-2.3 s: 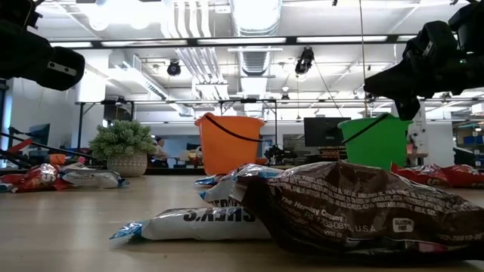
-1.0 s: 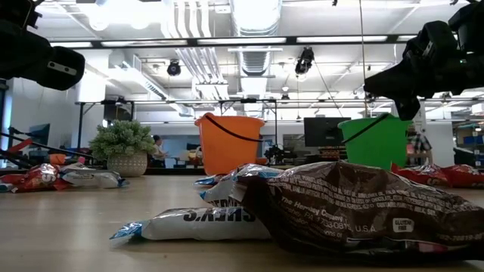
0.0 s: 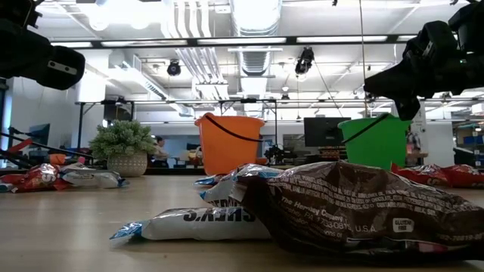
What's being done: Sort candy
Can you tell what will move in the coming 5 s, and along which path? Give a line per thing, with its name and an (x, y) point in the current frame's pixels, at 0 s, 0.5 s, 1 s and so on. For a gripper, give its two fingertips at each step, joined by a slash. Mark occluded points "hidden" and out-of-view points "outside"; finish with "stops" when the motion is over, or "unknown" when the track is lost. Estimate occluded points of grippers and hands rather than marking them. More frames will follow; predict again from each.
robot's left gripper: (49, 52)/(49, 52) (49, 50)/(49, 50) (46, 49)/(46, 49) (37, 46)/(37, 46) (60, 41)/(60, 41) (94, 27)/(94, 27) (109, 24)/(109, 24) (115, 30)/(115, 30) (118, 36)/(118, 36) stops

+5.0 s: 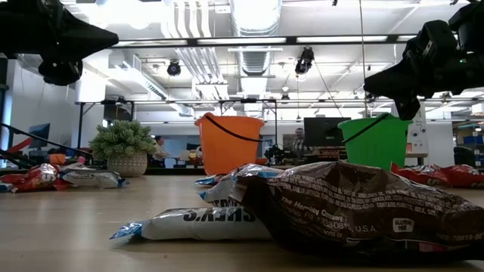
robot's left gripper: (118, 38)/(118, 38) (118, 38)/(118, 38) (118, 38)/(118, 38) (119, 39)/(119, 39) (121, 19)/(121, 19) outside outside outside outside outside outside
robot's right gripper: (365, 89)/(364, 93) (364, 83)/(363, 87) (362, 72)/(361, 77) (361, 57)/(360, 62) (357, 64)/(357, 69) (340, 39)/(340, 44) (325, 28)/(325, 33) (313, 10)/(312, 16) (297, 20)/(296, 25) outside/(295, 4) outside/(311, 7)

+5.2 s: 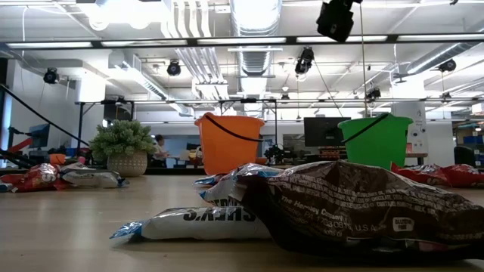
white and blue candy packet: (94, 178) (94, 178) (94, 178) (94, 178) (94, 178) (94, 178) (94, 178) (94, 178) (93, 178) (93, 171) (119, 137)
robot's left gripper: outside outside (97, 19)/(92, 15) (96, 70)/(88, 68) (108, 107)/(102, 100) (97, 137)/(89, 131) (99, 164)/(89, 161) (107, 175)/(97, 173) (103, 177)/(92, 174) (91, 191)/(90, 191) (124, 129)/(124, 129)
robot's right gripper: outside/(317, 17) (316, 3)/(314, 24) (313, 6)/(315, 27) (313, 6)/(316, 27) (316, 2)/(318, 24) outside/(320, 23) stops

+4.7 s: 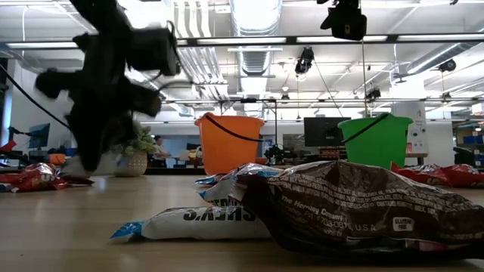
white and blue candy packet: (94, 165) (136, 117) (179, 69) hidden hidden hidden hidden hidden hidden hidden hidden
robot's left gripper: (96, 171)/(96, 171) (156, 96)/(156, 96) (197, 53)/(197, 53) (216, 64)/(216, 62) (229, 75)/(230, 73) (221, 57)/(222, 52) (207, 24)/(206, 16) (182, 8)/outside (149, 29)/(142, 19) (144, 33)/(137, 23) (144, 32)/(137, 22)
robot's right gripper: outside/(322, 21) outside/(322, 21) (324, 1)/(327, 24) (324, 1)/(326, 23) outside/(331, 22) (334, 9)/(334, 29) (348, 41)/(352, 55) (357, 73)/(365, 83) (391, 110)/(404, 115) (399, 127)/(415, 131) (409, 145)/(428, 148)

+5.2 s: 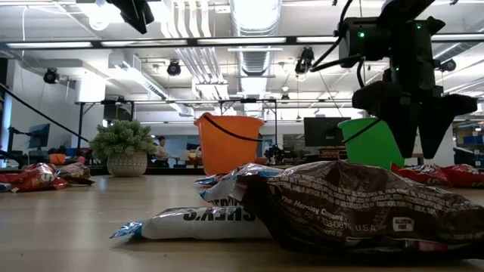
red candy packet: (420, 176) (420, 176) (423, 178) (424, 174) (395, 136) (371, 94) (362, 91) (369, 91) hidden hidden hidden
robot's left gripper: (144, 32)/(137, 22) (144, 32)/(137, 22) (144, 32)/(137, 22) (145, 32)/(137, 22) (139, 33)/(131, 23) (140, 34)/(132, 24) (139, 35)/(132, 24) (140, 35)/(134, 24) (140, 35)/(134, 24) (144, 34)/(138, 23) (157, 34)/(154, 24)
robot's right gripper: (410, 151)/(430, 153) (419, 163)/(439, 164) (415, 175)/(436, 177) (427, 174)/(428, 175) (376, 128)/(376, 129) (367, 94)/(367, 94) (359, 93)/(359, 93) (369, 94)/(369, 94) (368, 95)/(371, 95) (366, 95)/(372, 95) (362, 93)/(367, 95)

